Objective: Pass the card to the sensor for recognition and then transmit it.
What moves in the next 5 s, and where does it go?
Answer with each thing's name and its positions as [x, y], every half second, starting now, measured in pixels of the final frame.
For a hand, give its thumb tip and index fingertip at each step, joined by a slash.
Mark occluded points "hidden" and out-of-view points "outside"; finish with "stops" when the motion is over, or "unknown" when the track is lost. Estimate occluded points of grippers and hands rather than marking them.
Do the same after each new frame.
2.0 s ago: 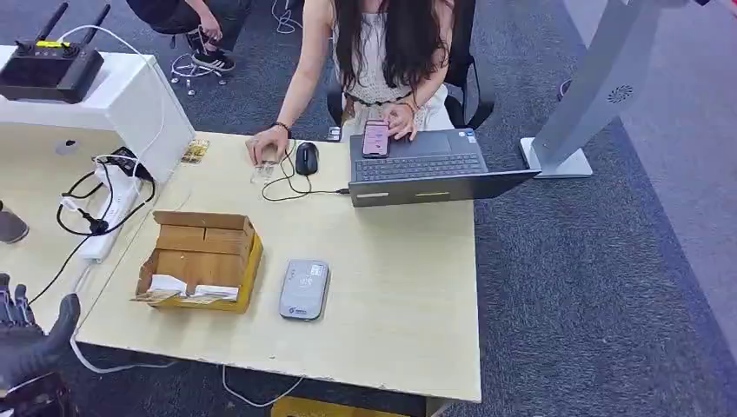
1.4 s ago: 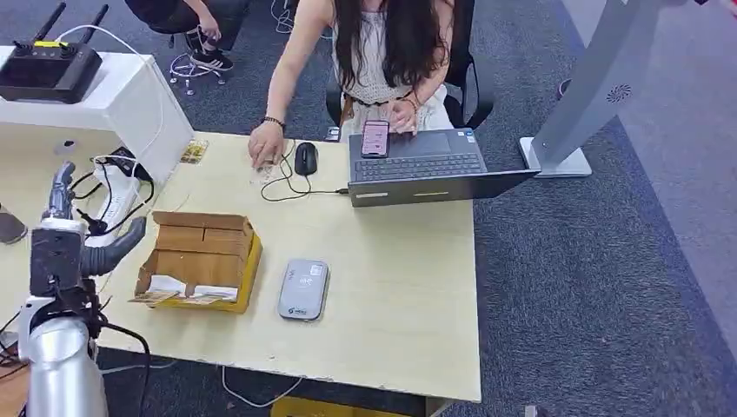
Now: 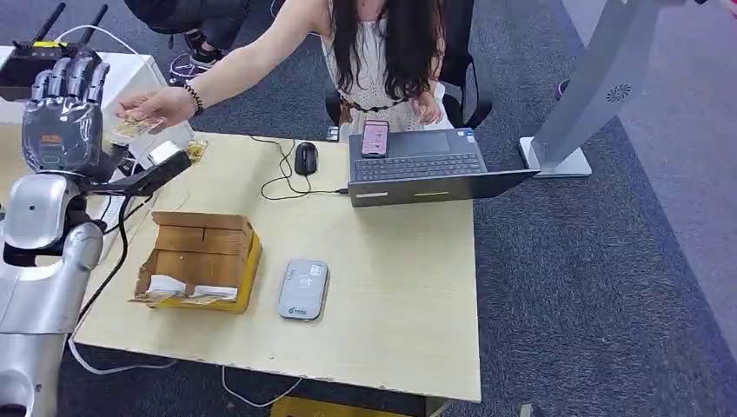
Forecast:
beige printed card: [135, 127] [174, 151] [213, 176] [245, 210] [272, 251] [270, 251] [233, 204] [185, 163] [162, 137] [208, 135] [234, 152]
robot hand: [124, 145]/[106, 65] [164, 163]/[156, 111] [204, 181]/[207, 158] [236, 213]/[243, 200] [263, 254]/[269, 241] [262, 254]/[268, 241] [225, 206]/[229, 192] [176, 164]/[178, 148] [149, 147]/[146, 118] [178, 169]/[169, 111] [213, 256]/[213, 190]
human hand on the left: [124, 113]/[117, 112] [190, 117]/[182, 121] [256, 122]/[247, 130] [313, 119]/[303, 132] [365, 111]/[354, 128] [378, 107]/[367, 125] [354, 105]/[346, 118] [271, 107]/[265, 130] [192, 117]/[185, 145] [197, 131]/[187, 141] [229, 142]/[212, 145]
human hand on the right: [416, 108]/[420, 121] [418, 115]/[423, 126] [420, 123]/[425, 132] [421, 126]/[427, 134] [421, 126]/[428, 135] [424, 104]/[428, 111] [431, 48]/[428, 52] outside outside [423, 8]/[435, 0] [418, 86]/[426, 88]

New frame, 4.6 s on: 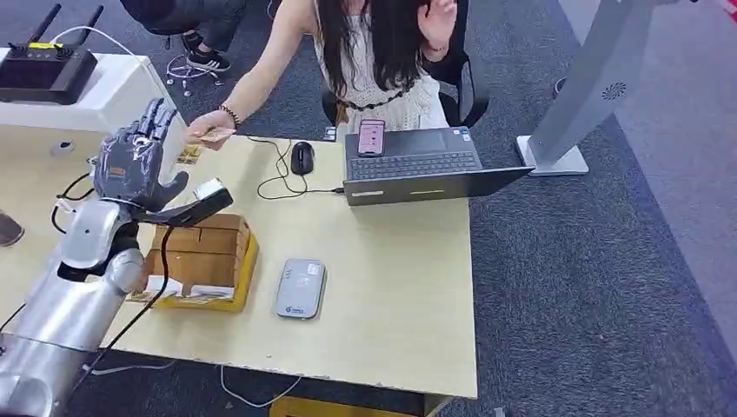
beige printed card: [217, 135] [239, 156] [249, 161] stops
robot hand: [184, 174]/[174, 109] [220, 277]/[223, 210] [205, 343]/[211, 276] [190, 337]/[186, 270] [195, 315]/[189, 250] [211, 297]/[207, 230] [219, 301]/[220, 237] [213, 310]/[215, 245] [198, 317]/[202, 251] [196, 321]/[194, 258] [186, 323]/[177, 262]
human hand on the left: [198, 134]/[188, 141] [236, 144]/[218, 146] [256, 108]/[249, 113] outside outside outside [316, 147]/[301, 151] [319, 153]/[305, 159] stops
human hand on the right: [423, 8]/[435, 0] [417, 105]/[424, 110] [417, 127]/[423, 134] stops

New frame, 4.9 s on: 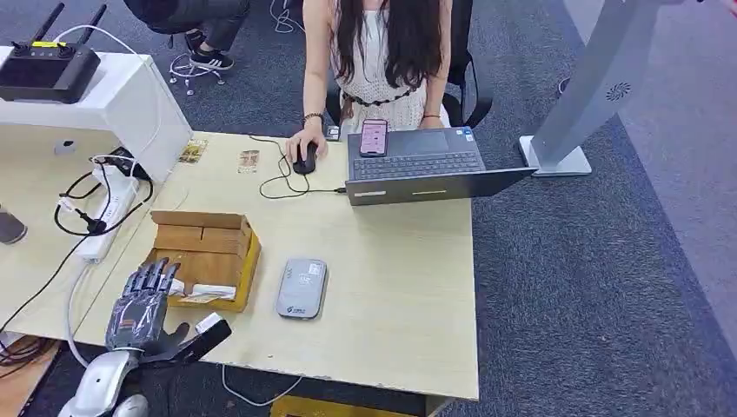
gold printed card: [201, 298] [201, 298] [201, 298] [201, 298] [201, 298] [203, 298] [208, 297] [205, 278] [199, 214] [192, 140] [206, 134]
tan printed card: hidden hidden hidden [152, 297] [152, 297] [150, 299] [142, 306] [155, 363] [243, 399] [297, 395] [299, 393]
yellow cardboard box: [199, 263] [199, 263] [199, 263] [199, 263] [199, 263] [199, 264] [196, 270] [193, 275] stops
robot hand: [187, 325]/[177, 264] [183, 317]/[174, 254] [180, 309]/[172, 243] [184, 303]/[180, 236] [218, 297]/[216, 232] [219, 299]/[219, 239] [216, 299]/[219, 269] [211, 279]/[213, 262] [205, 215]/[204, 198] [193, 144]/[193, 124] [199, 147]/[188, 93]
human hand on the left: [319, 154]/[304, 159] [319, 154]/[304, 159] [318, 154]/[303, 159] [316, 154]/[301, 159] [317, 154]/[302, 159] [318, 154]/[303, 159] [318, 153]/[303, 159] [318, 153]/[303, 159] [265, 152]/[261, 164] [212, 127]/[209, 149] [213, 128]/[201, 138]

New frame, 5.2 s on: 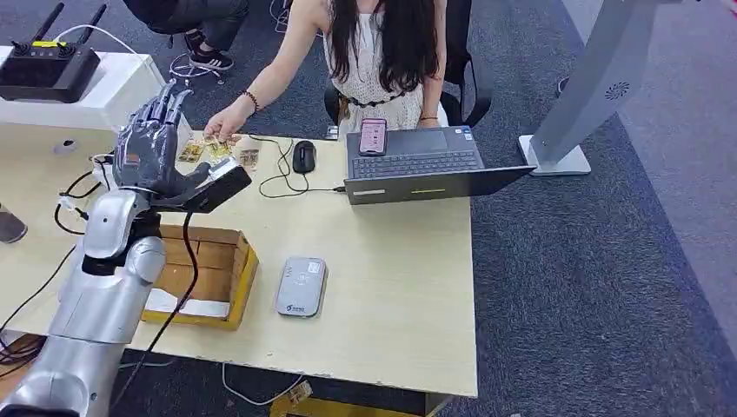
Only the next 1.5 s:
gold printed card: [219, 147] [234, 155] [234, 158] [241, 155]
robot hand: [207, 166]/[189, 90] [137, 263]/[92, 190] outside outside
human hand on the left: [221, 139]/[206, 139] [235, 142]/[212, 143] [244, 151]/[228, 157] [324, 142]/[309, 153]

